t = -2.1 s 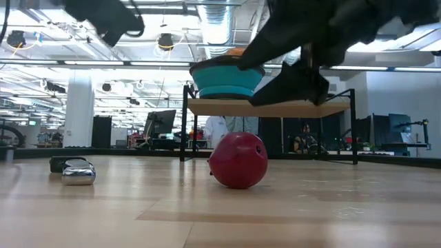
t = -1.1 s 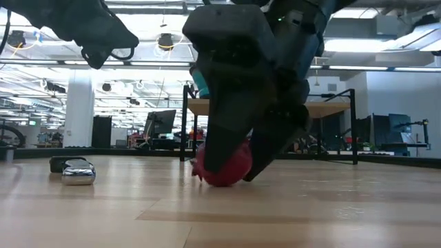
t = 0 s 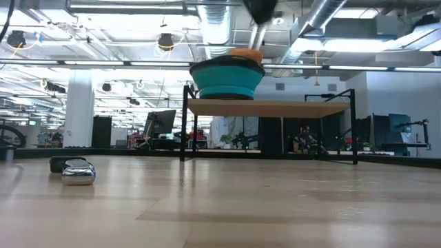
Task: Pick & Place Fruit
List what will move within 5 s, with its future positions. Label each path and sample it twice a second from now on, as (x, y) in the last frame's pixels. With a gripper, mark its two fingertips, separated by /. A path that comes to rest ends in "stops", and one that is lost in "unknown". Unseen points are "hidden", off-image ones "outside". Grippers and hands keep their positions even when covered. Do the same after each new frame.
robot's left gripper: outside outside outside outside outside outside (204, 3)/outside (227, 42)/(233, 35) (236, 55)/(245, 45) (225, 21)/(232, 10) outside
robot's right gripper: outside/(176, 2) outside outside outside outside (239, 79)/(251, 100) (230, 73)/(245, 107) (217, 69)/(234, 101) (217, 68)/(234, 101) (217, 69)/(234, 100) (171, 33)/(184, 80)

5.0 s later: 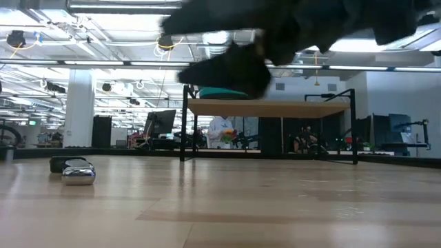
black utensil with chrome end: (73, 170) (73, 170) (73, 170) (74, 170) (83, 168) (97, 167) (131, 170) (236, 160) (345, 95) (318, 79) (303, 75)
robot's left gripper: outside outside (92, 10)/outside (92, 7)/outside (92, 5)/outside (92, 2)/outside outside outside outside outside outside
robot's right gripper: (171, 33)/(184, 80) (36, 66)/(96, 94) (36, 85)/(91, 106) (38, 133)/(91, 146) (71, 168)/(109, 169) (99, 179)/(111, 177) (128, 176)/(141, 172) (239, 175)/(248, 168) (351, 99)/(358, 99) (337, 49)/(346, 52) (293, 83)/(299, 84)

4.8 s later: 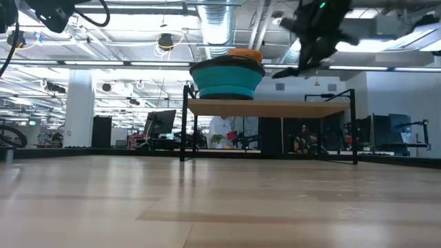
black utensil with chrome end: (302, 70) (304, 82) (307, 94) (308, 99) stops
robot's left gripper: outside outside outside outside outside outside outside (99, 8)/(98, 7) (103, 20)/(103, 19) (115, 40)/(115, 40) (112, 58)/(112, 57)
robot's right gripper: (302, 68)/(309, 69) (293, 98)/(301, 99) (283, 96)/(297, 98) (284, 62)/(299, 67) outside/(329, 16) (349, 15)/(345, 19) (361, 36)/(360, 36) (360, 57)/(359, 58) stops

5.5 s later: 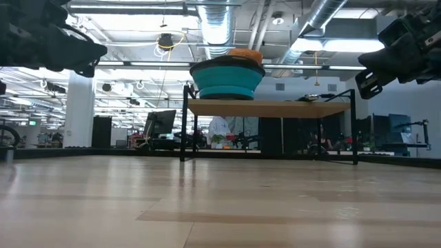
robot's right gripper: (359, 60)/(359, 60) (359, 60)/(359, 60) (359, 60)/(359, 60) (357, 61)/(356, 61) (351, 47)/(351, 47) (348, 62)/(348, 62) stops

